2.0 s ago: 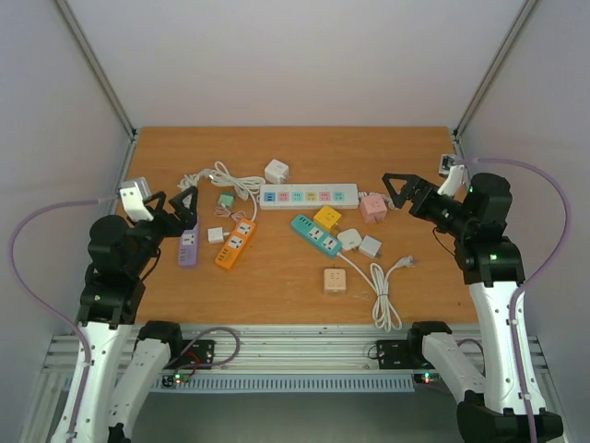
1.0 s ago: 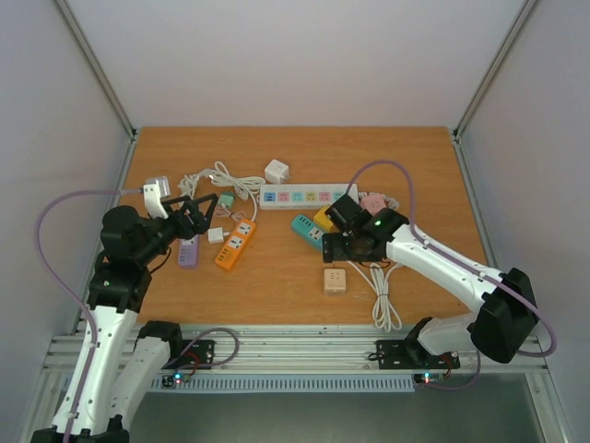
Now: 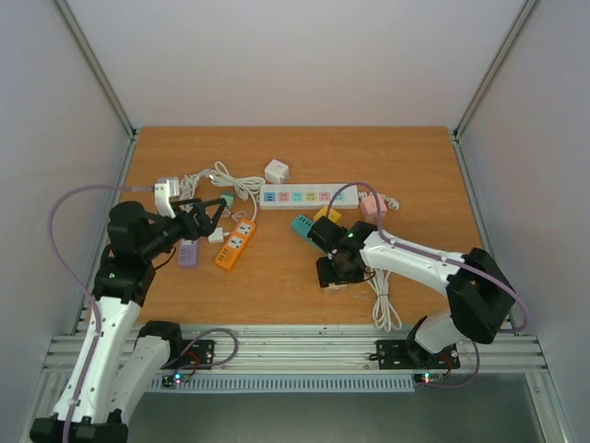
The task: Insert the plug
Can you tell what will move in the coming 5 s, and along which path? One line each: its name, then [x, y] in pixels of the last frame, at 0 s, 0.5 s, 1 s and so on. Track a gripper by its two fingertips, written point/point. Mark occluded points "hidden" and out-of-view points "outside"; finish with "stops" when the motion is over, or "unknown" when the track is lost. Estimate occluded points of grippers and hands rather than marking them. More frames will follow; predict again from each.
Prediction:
beige cube plug adapter: [335, 281] [292, 239] [274, 223] [270, 217] [267, 210] [263, 199] [259, 190] [274, 199] [297, 221] stops
robot's left gripper: [201, 199]/[225, 200] [248, 209]/[259, 208] [269, 202]/[263, 198] [267, 202]/[262, 199] [261, 199]/[258, 194] [254, 192]/[252, 179] [248, 185]/[245, 171] [249, 205]/[257, 188] [254, 210]/[268, 218] [280, 203]/[288, 241] [300, 215]/[300, 246]
robot's right gripper: [322, 287]/[339, 277] [289, 248]/[298, 235] [276, 231]/[277, 218] [274, 223]/[274, 213] [267, 214]/[271, 206] [260, 204]/[269, 205] [254, 192]/[260, 197] [273, 196]/[282, 198] [294, 229]/[304, 223] [298, 233]/[307, 226] [294, 239]/[302, 233]

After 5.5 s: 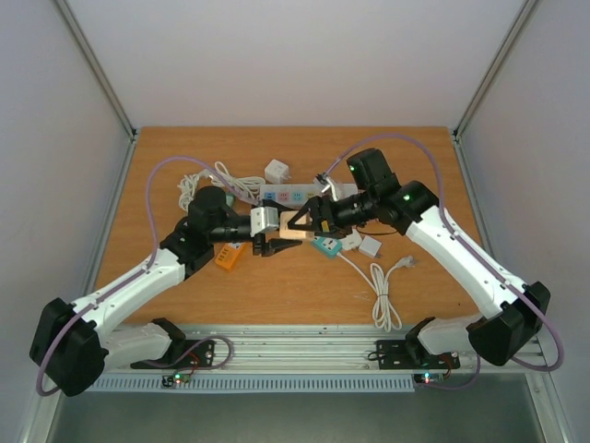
beige cube plug adapter: [295, 225] [313, 210] [334, 195] [342, 192] stops
robot's left gripper: [299, 213]/[302, 239] [290, 192]/[302, 219] [232, 186]/[266, 198] [209, 201]/[245, 207] [213, 208]/[248, 217] [215, 209]/[249, 218] [215, 209]/[249, 218] [215, 210]/[249, 219] [214, 211]/[248, 219] [214, 213]/[248, 223] [221, 218]/[253, 229]
robot's right gripper: [291, 232]/[302, 226] [286, 209]/[297, 206] [321, 189]/[338, 184] [333, 196]/[350, 190] [331, 192]/[347, 185] [331, 192]/[347, 185] [331, 194]/[347, 188] [332, 196]/[348, 189] [329, 198]/[355, 187] [356, 198]/[386, 189] [360, 215]/[385, 206]

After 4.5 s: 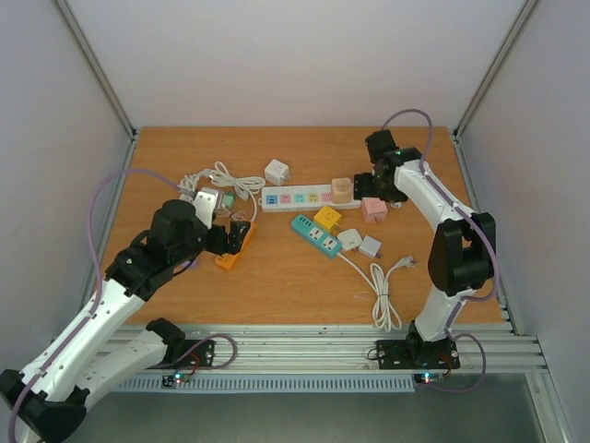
pink cube plug adapter: [373, 209] [373, 209] [372, 196] [343, 179] [302, 181] [294, 182] [294, 187] [308, 198] [315, 207] stops
robot's left gripper: [214, 213]/[248, 223] [221, 218]/[253, 229] [228, 219]/[258, 229] [251, 206]/[275, 211] [268, 187]/[293, 196] [282, 183]/[306, 194] [289, 187]/[305, 196] [303, 193]/[314, 212] [313, 198]/[318, 224] [313, 200]/[316, 226] [314, 203]/[314, 231]
robot's right gripper: [357, 199]/[387, 190] [360, 215]/[385, 206] [365, 207]/[384, 200] [327, 185]/[346, 178] [296, 182]/[312, 186] [285, 183]/[300, 192] [283, 187]/[299, 196] [303, 193]/[322, 197] [312, 213]/[323, 213] [311, 215]/[322, 215] [313, 221]/[321, 220]

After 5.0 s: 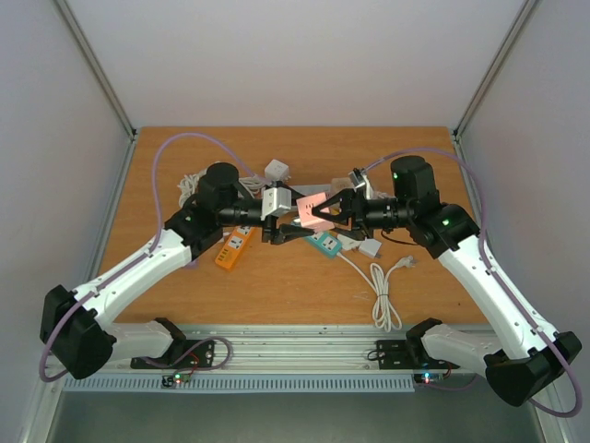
pink cube plug adapter: [315, 211] [316, 206] [321, 183] [315, 191] stops
robot's left gripper: [314, 203]/[315, 231] [313, 194]/[315, 229] [235, 173]/[271, 189] [196, 189]/[236, 202] [178, 199]/[218, 211] stops
robot's right gripper: [313, 220]/[321, 220] [315, 215]/[323, 212] [315, 190]/[334, 184] [303, 197]/[320, 187] [306, 195]/[322, 183] [305, 198]/[321, 188] [304, 196]/[321, 186] [304, 196]/[321, 186] [306, 198]/[324, 190] stops

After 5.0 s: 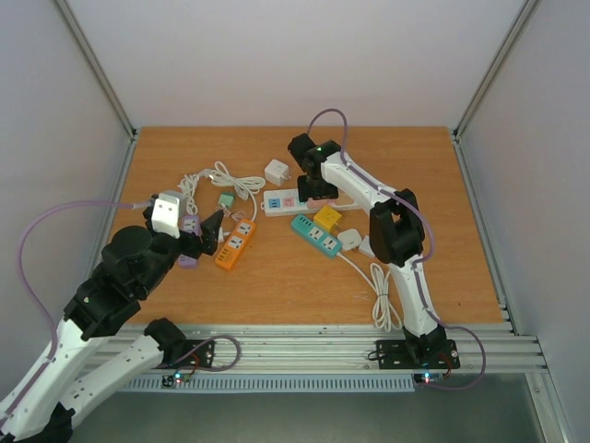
yellow cube plug adapter: [327, 219] [327, 219] [327, 219] [327, 219] [329, 219] [333, 220] [323, 198] [314, 195] [305, 183] [297, 171] [290, 166]
robot's left gripper: [182, 199]/[221, 211] [185, 199]/[225, 211] [191, 199]/[230, 211] [194, 198]/[233, 210] [199, 198]/[237, 211] [204, 200]/[241, 213] [225, 206]/[256, 218] [254, 205]/[279, 216] [262, 182]/[290, 195] [260, 165]/[290, 184] [277, 172]/[303, 190]
robot's right gripper: [306, 202]/[324, 194] [305, 203]/[327, 192] [314, 202]/[337, 188] [316, 227]/[336, 211] [316, 225]/[336, 207] [319, 221]/[334, 209] [316, 197]/[335, 187] [312, 201]/[327, 192] [302, 185]/[317, 179] [294, 165]/[309, 162] [286, 168]/[301, 167]

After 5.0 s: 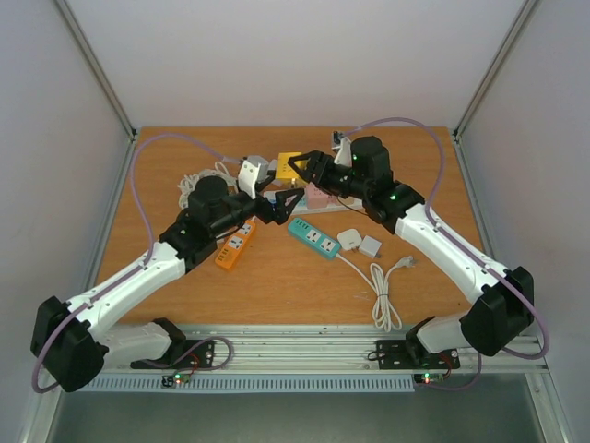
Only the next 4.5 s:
yellow cube plug adapter: [290, 166] [288, 169] [295, 173] [299, 177] [305, 176] [304, 188] [311, 202] [315, 200] [307, 189] [290, 194]
robot's left gripper: [277, 171]/[303, 190] [282, 170]/[309, 185] [290, 170]/[313, 184] [292, 167]/[317, 186] [301, 172]/[317, 187] [303, 180]/[313, 203] [311, 192]/[314, 217] [299, 178]/[313, 214] [219, 162]/[256, 170] [179, 189]/[220, 195]
robot's right gripper: [286, 168]/[301, 167] [284, 170]/[298, 169] [290, 176]/[306, 175] [293, 178]/[310, 180] [291, 182]/[314, 182] [311, 194]/[331, 191] [304, 203]/[318, 201] [307, 201]/[320, 198] [302, 191]/[321, 183] [276, 198]/[293, 187]

